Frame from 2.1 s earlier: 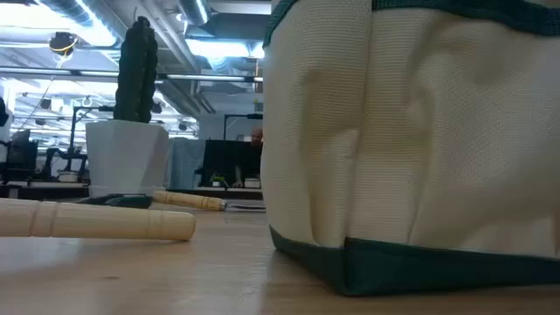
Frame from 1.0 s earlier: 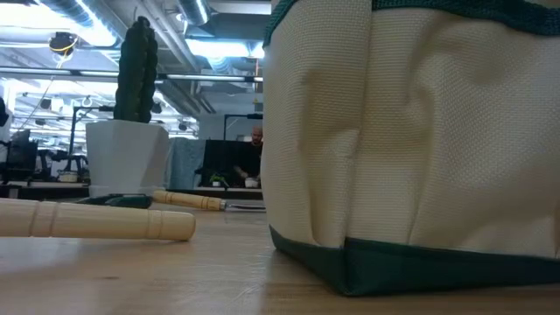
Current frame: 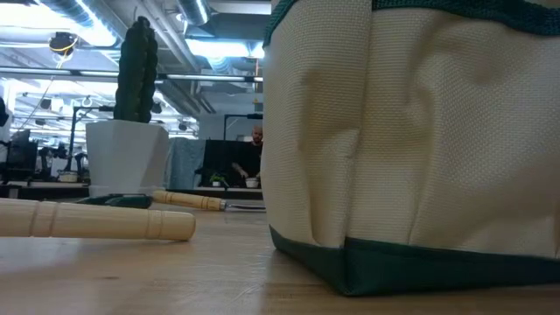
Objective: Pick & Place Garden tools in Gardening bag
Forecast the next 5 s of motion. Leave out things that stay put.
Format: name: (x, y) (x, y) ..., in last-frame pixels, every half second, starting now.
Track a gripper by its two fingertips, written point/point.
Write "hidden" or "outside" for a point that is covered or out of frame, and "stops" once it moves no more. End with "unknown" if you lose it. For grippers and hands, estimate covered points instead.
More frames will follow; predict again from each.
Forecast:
black robot gripper: outside outside outside outside outside outside (250, 42)/(256, 52) (237, 71)/(243, 82) (232, 82)/(238, 94) (228, 88)/(237, 99) (214, 120)/(225, 128)

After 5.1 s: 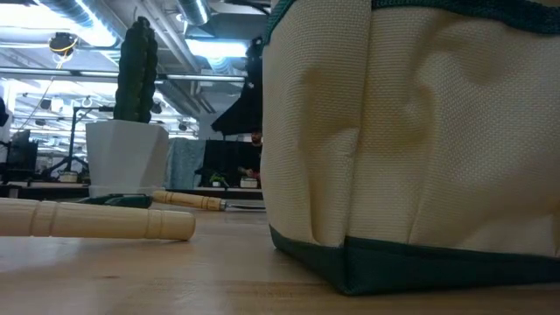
wooden-handled metal garden tool: (226, 205) (226, 205) (226, 205) (226, 205) (226, 205) (230, 193) (235, 176) hidden hidden hidden hidden
black robot gripper: (212, 126)/(223, 134) (193, 142)/(206, 147) (196, 176)/(207, 175) (203, 208)/(212, 202) (208, 208)/(213, 204) (215, 195)/(219, 192) (224, 176)/(228, 173) outside outside outside outside

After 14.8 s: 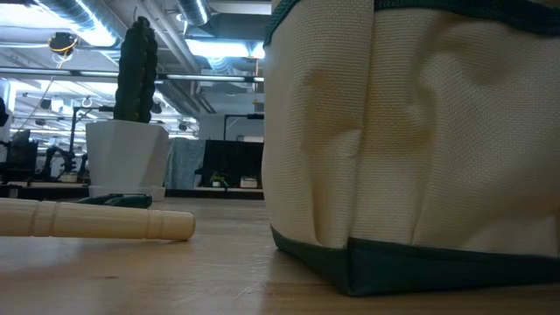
beige and green gardening bag: (431, 141) (431, 141) (431, 141) (431, 141) (431, 139) (446, 129) (455, 124) (414, 134) (375, 154) (356, 161) (351, 162)
small white paper packet: hidden hidden hidden hidden hidden (303, 221) (303, 221) (286, 218) stops
black robot gripper: outside outside outside outside outside outside (427, 51)/(423, 53) (398, 84)/(395, 86) (372, 108)/(368, 109) (348, 125)/(345, 125) (328, 114)/(327, 114)

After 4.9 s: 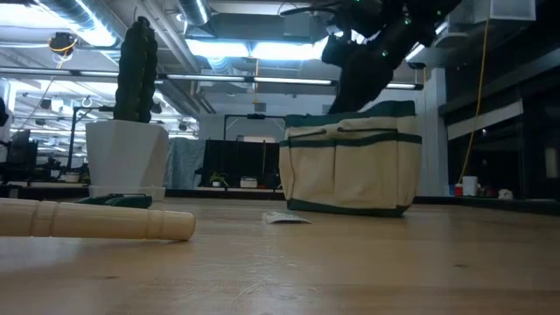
small white paper packet: (286, 218) (286, 218) (286, 218) (286, 218) (286, 218) (286, 218) (286, 217) (287, 215) (301, 205) (305, 101) (331, 20)
black robot gripper: (330, 118)/(326, 118) (319, 87)/(331, 87) (329, 38)/(342, 40) (301, 38)/(313, 42) (294, 98)/(298, 97) (291, 166)/(286, 160) (288, 216)/(278, 207) (287, 218)/(281, 212) (298, 208)/(294, 203) (301, 103)/(298, 98) (338, 25)/(333, 20)

